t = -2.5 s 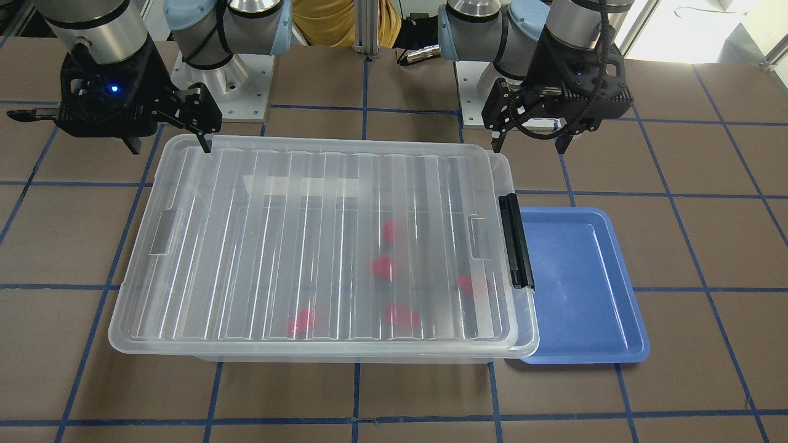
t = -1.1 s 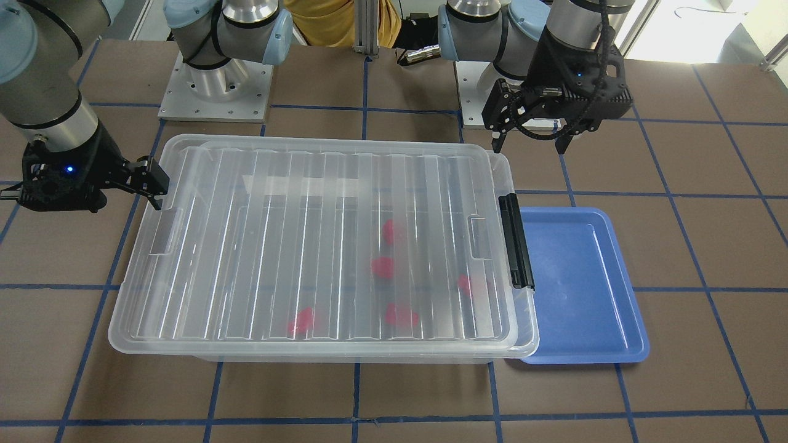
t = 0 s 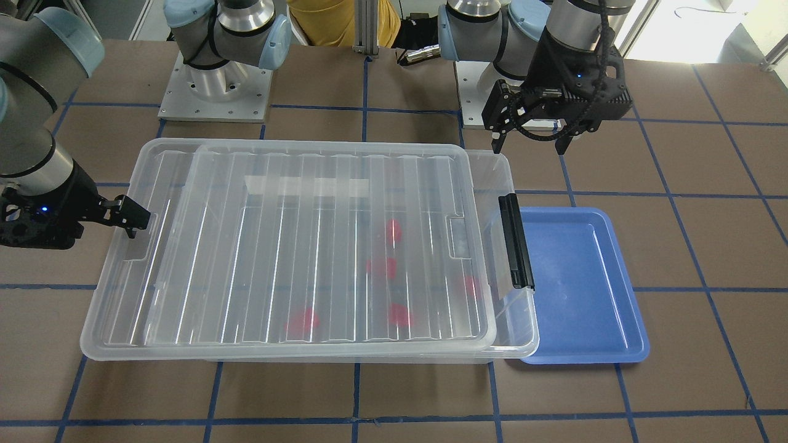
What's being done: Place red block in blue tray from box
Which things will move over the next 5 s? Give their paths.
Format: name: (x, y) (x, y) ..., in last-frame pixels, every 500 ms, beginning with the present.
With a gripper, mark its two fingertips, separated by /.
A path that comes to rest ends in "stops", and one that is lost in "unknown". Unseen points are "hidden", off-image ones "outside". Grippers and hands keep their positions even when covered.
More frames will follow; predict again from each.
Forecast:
clear plastic box lid: (295, 246) (280, 246) (264, 246) (251, 246) (247, 245) (244, 245) (242, 244) (233, 243) (224, 242) stops
robot's left gripper: (555, 152)/(497, 150) (555, 152)/(497, 151) (551, 153)/(493, 149) (545, 166)/(489, 147) (527, 198)/(492, 159) (509, 246)/(495, 200) (475, 272)/(469, 227) (472, 281)/(466, 238) (472, 287)/(466, 246) (469, 298)/(463, 257) (467, 304)/(462, 263)
robot's right gripper: (138, 235)/(84, 233) (119, 234)/(65, 230) (107, 230)/(51, 226) (87, 228)/(31, 224) (83, 227)/(26, 223) (82, 226)/(25, 222) (79, 224)/(22, 220) (75, 223)/(17, 219) (64, 219)/(5, 215) (58, 216)/outside (58, 214)/outside

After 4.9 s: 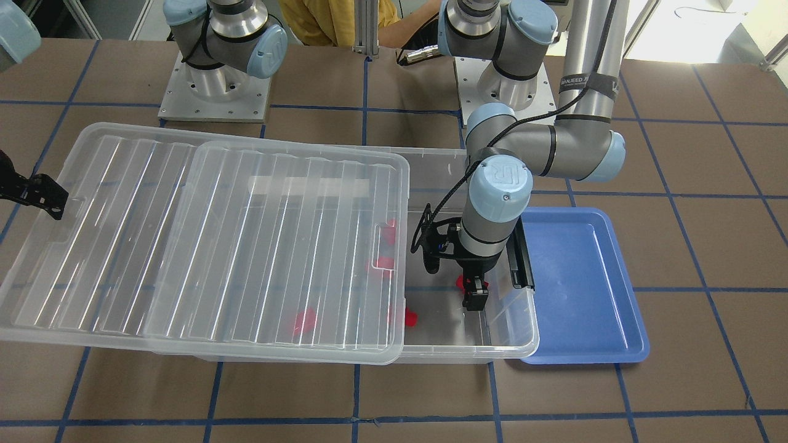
red block: (472, 287) (472, 287) (473, 287) (474, 287) (479, 269) (485, 250) (529, 247) (591, 252) (585, 271) (580, 274) (574, 276)
robot's left gripper: (468, 303)/(462, 262) (467, 307)/(463, 266) (471, 303)/(467, 265) (470, 293)/(469, 281) (464, 291)/(463, 279) (474, 264)/(471, 250) (556, 257)/(547, 243) (589, 258)/(576, 250) (585, 271)/(573, 269) (589, 275)/(570, 276) (618, 251)/(574, 253)
robot's right gripper: (58, 215)/outside (58, 213)/outside (61, 212)/(2, 208) (63, 211)/(4, 207) (65, 210)/(7, 207) (65, 210)/(6, 208) (66, 209)/(6, 210) (63, 209)/(1, 213) (42, 213)/outside (20, 204)/outside (19, 198)/outside

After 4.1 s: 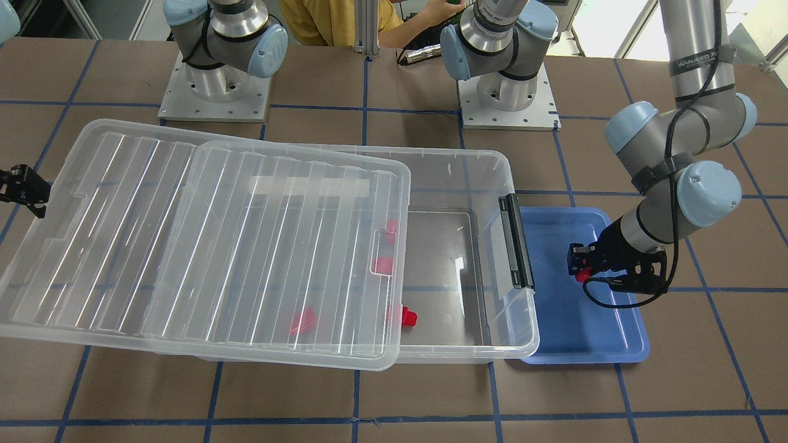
clear plastic box lid: (217, 244) (217, 244) (217, 244) (220, 244) (232, 246) (250, 248) (273, 251) (289, 253) (300, 255) (310, 258) (318, 259)
robot's left gripper: (584, 272)/(572, 271) (593, 275)/(569, 276) (619, 243)/(573, 246) (591, 180)/(536, 180) (564, 161)/(505, 155) (564, 156)/(504, 150) stops
robot's right gripper: (40, 213)/outside (18, 202)/outside (22, 199)/outside (40, 207)/outside (58, 216)/(1, 217) (76, 220)/(19, 224) (96, 223)/(39, 230) (115, 225)/(59, 234) (129, 223)/(76, 233) (137, 224)/(84, 235) (146, 224)/(94, 236)

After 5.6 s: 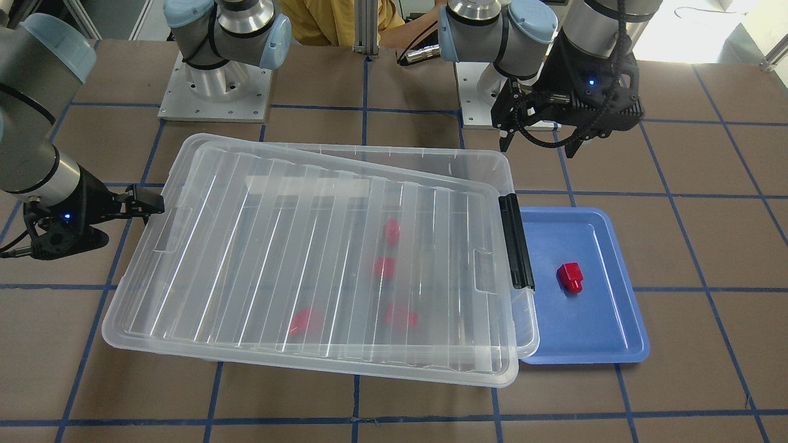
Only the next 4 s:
robot's right gripper: (154, 223)/(102, 236) (159, 223)/(108, 237) (159, 224)/(108, 239) (151, 227)/(98, 243) (138, 230)/(82, 247) (124, 203)/(58, 210) (225, 160)/(159, 163) (228, 165)/(164, 169) (228, 165)/(164, 168)

